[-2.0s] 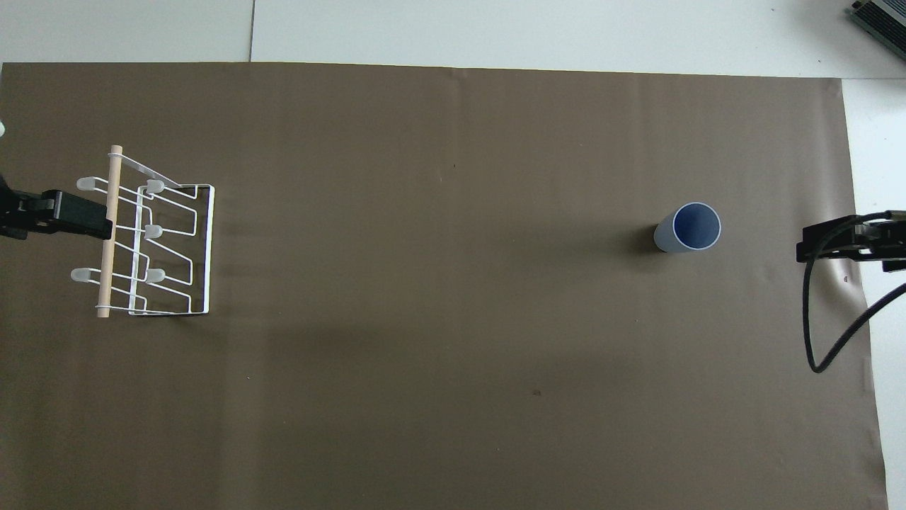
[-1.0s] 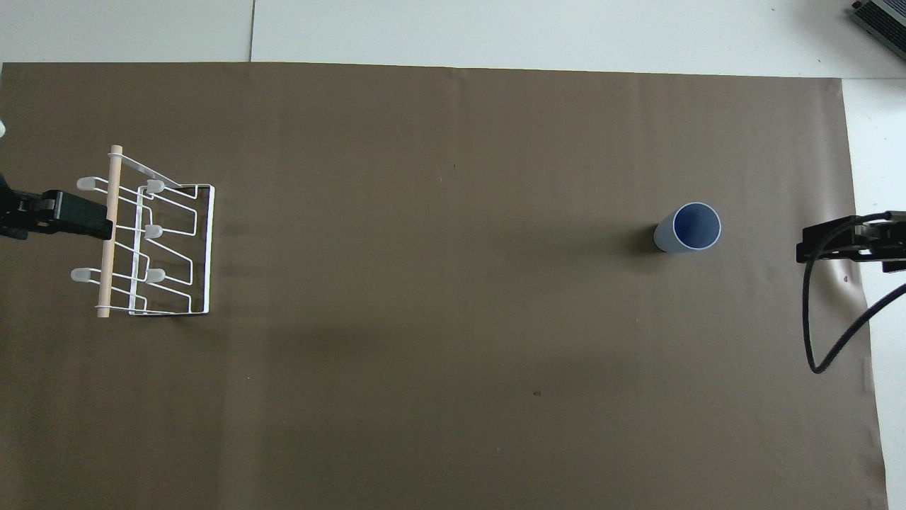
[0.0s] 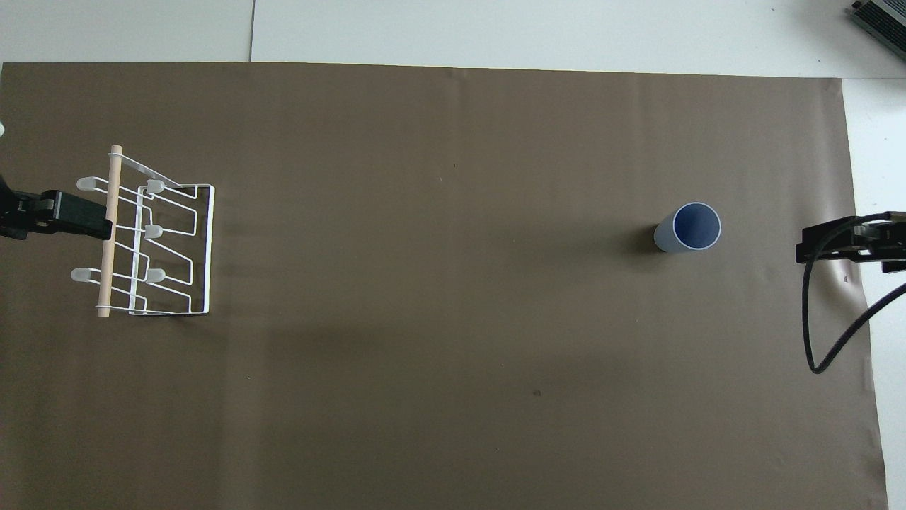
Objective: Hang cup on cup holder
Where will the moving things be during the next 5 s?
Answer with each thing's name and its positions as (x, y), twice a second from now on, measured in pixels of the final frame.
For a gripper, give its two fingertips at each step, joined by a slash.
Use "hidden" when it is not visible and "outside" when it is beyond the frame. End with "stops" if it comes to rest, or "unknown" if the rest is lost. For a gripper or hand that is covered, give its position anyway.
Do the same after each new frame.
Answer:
blue plastic cup: (688, 228) (688, 228) (688, 228) (688, 228) (688, 228) (688, 228) (683, 223) (670, 203) (662, 190) (633, 135) (589, 119)
robot's left gripper: (103, 229)/(24, 230) (103, 229)/(24, 230) (103, 229)/(24, 230) (103, 229)/(24, 230) (103, 229)/(24, 230) (103, 229)/(24, 230) (102, 230)/(23, 231) (98, 230)/(19, 231) (106, 228)/(29, 232) (154, 212)/(90, 241) (216, 167)/(177, 233)
robot's right gripper: (880, 260)/(800, 252) (840, 239)/(772, 240) (777, 212)/(721, 216) (748, 216)/(697, 223) (736, 217)/(690, 223) (731, 214)/(695, 218) (706, 216)/(702, 216) (695, 197)/(693, 197) (676, 155)/(674, 154) (645, 129)/(644, 128) (584, 141)/(584, 139)

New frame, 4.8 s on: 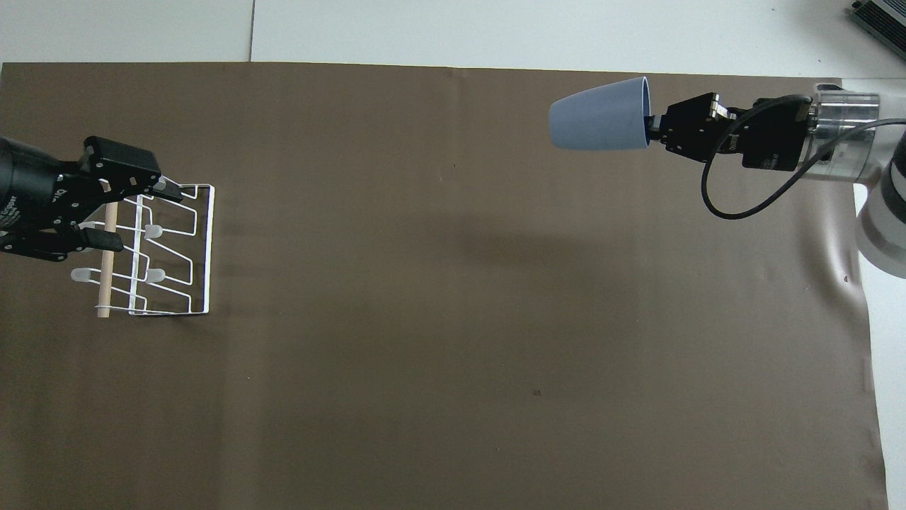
blue plastic cup: (602, 116) (563, 125) (476, 141) (462, 146) (448, 156) (449, 157) (448, 159) (422, 154) (370, 159) (294, 174) (220, 176)
robot's left gripper: (192, 177)/(146, 235) (265, 149)/(241, 227) (325, 117)/(323, 198) (385, 118)/(389, 196) (417, 112)/(428, 188) (426, 118)/(436, 191) (426, 130)/(432, 190) (394, 126)/(397, 182) (344, 125)/(343, 181) (253, 139)/(246, 191) (157, 141)/(144, 191)
robot's right gripper: (606, 133)/(606, 132) (549, 142)/(550, 140) (491, 160)/(491, 158) (479, 169)/(479, 167) (470, 177)/(470, 175) (470, 177)/(470, 175) (471, 178)/(471, 176) (472, 183)/(472, 169) (486, 195)/(488, 157) (561, 198)/(547, 169) (634, 190)/(588, 186)

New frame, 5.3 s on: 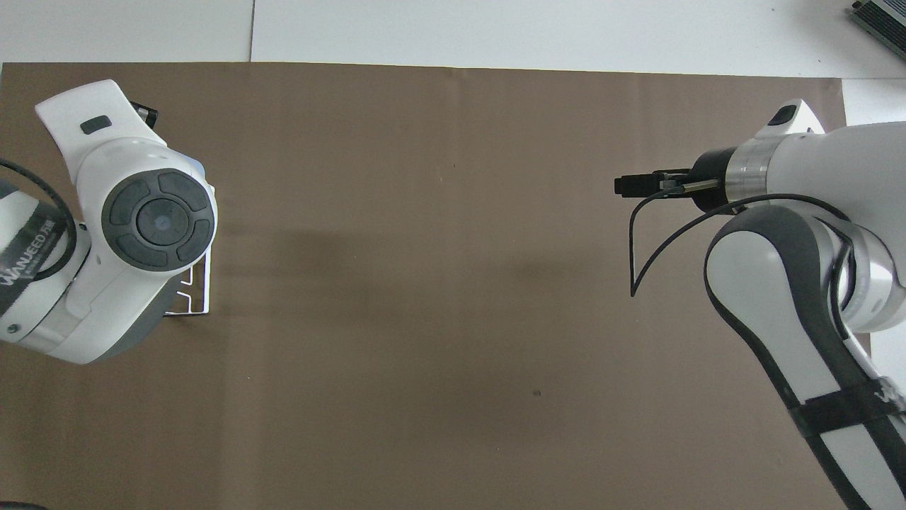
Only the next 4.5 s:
blue plastic cup: (170, 176) hidden (119, 179) (149, 189) (176, 200) hidden (180, 201) stops
robot's left gripper: (109, 132)/(92, 182) (106, 141)/(86, 185) (121, 151)/(99, 192) (129, 146)/(101, 195) (137, 136)/(101, 189) (157, 138)/(110, 187) (156, 158)/(94, 196) (161, 197)/(88, 211) (123, 210)/(46, 214) (142, 214)/(65, 212)
robot's right gripper: (692, 178)/(637, 185) (774, 178)/(709, 186) (853, 207)/(780, 200) (867, 220)/(793, 212) (879, 240)/(801, 234) (878, 251)/(801, 245) (889, 252)/(809, 246) (891, 255)/(811, 249) (877, 245)/(799, 239) (875, 244)/(798, 238)

